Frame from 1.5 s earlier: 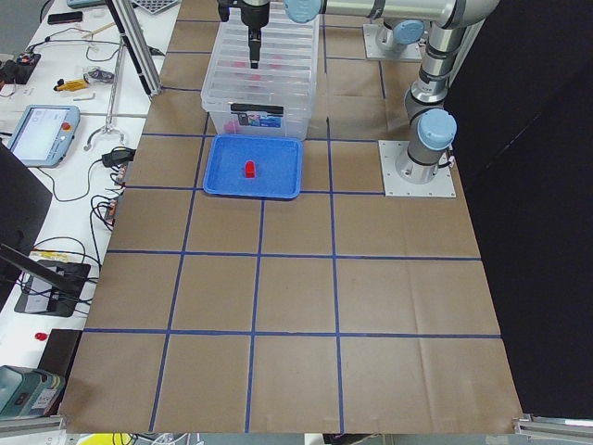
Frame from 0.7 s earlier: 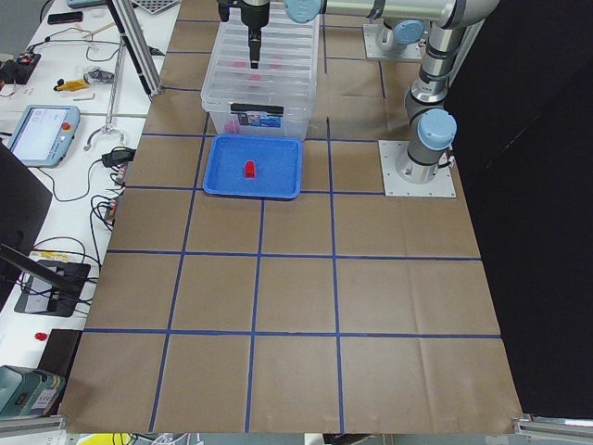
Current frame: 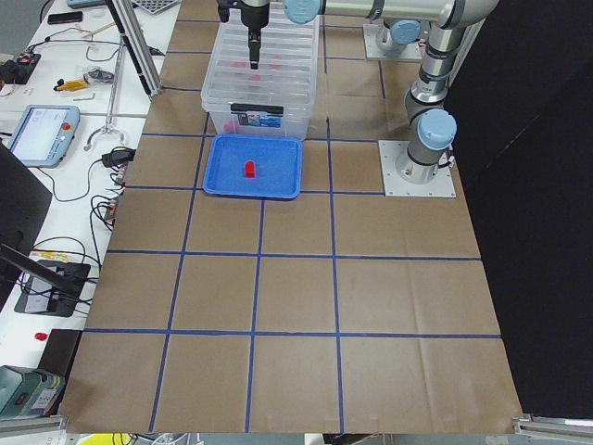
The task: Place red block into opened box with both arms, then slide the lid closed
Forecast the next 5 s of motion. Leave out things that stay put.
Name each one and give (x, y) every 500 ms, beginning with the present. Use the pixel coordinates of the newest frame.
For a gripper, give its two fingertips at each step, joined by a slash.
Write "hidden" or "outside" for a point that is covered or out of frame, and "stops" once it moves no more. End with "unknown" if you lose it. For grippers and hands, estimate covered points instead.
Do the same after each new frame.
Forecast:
clear ribbed plastic lid: (264, 52) (264, 51) (264, 51) (264, 49) (265, 44) (266, 40) (266, 35) (267, 31) (268, 27) (269, 22) (269, 18)
robot's left gripper: (254, 67)/(254, 48) (254, 67)/(254, 48) (255, 67)/(254, 48) (255, 67)/(254, 48) (255, 67)/(254, 48) (255, 67)/(254, 48) (255, 67)/(254, 48) (255, 67)/(254, 48) (257, 68)/(257, 50) (264, 72)/(264, 54) (260, 71)/(267, 54)
robot's right gripper: outside outside (280, 11)/outside (281, 12)/(282, 0) (280, 8)/outside (280, 7)/outside (281, 2)/outside outside outside outside outside

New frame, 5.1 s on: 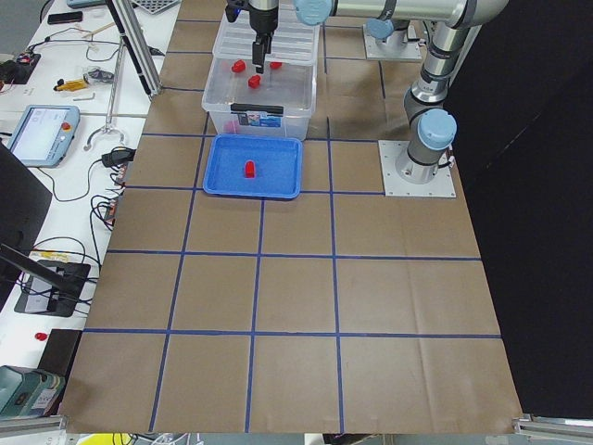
red block: (250, 169) (250, 169) (250, 169) (250, 169) (250, 169) (250, 169) (250, 169) (250, 167) (249, 155) (249, 140) (255, 108)
robot's left gripper: (260, 72)/(267, 55) (260, 89)/(273, 71) (255, 120)/(273, 103) (249, 144)/(271, 131) (242, 154)/(267, 147) (239, 161)/(264, 158) (240, 166)/(264, 164) (243, 171)/(262, 170) (246, 168)/(255, 167) (245, 137)/(255, 136) (253, 83)/(263, 83)

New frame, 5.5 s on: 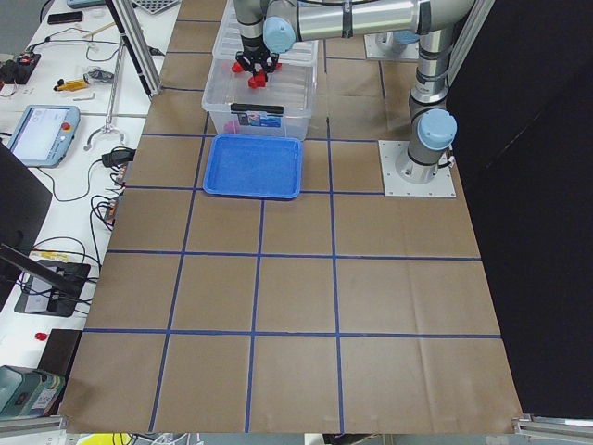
red block: (260, 79) (259, 93) (258, 103) hidden hidden hidden hidden hidden hidden hidden hidden
robot's left gripper: (256, 82)/(266, 82) (259, 104)/(268, 104) (257, 112)/(265, 112) (252, 110)/(268, 111) (241, 91)/(265, 91) (241, 67)/(266, 60) (239, 63)/(259, 51) (239, 60)/(252, 44) (247, 61)/(256, 44) (251, 64)/(259, 46) (250, 67)/(257, 49)

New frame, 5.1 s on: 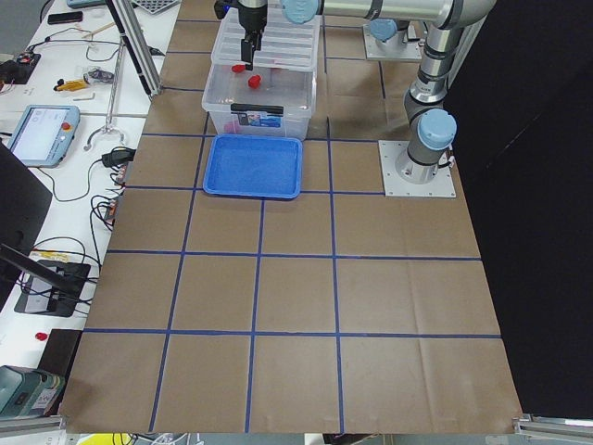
clear ribbed plastic lid: (270, 21) (269, 25) (268, 29) (268, 32) (267, 35) (266, 38) (265, 42) (265, 46) (264, 49) stops
robot's right gripper: outside outside outside outside outside outside (282, 1)/outside (280, 4)/outside (280, 6)/outside outside outside

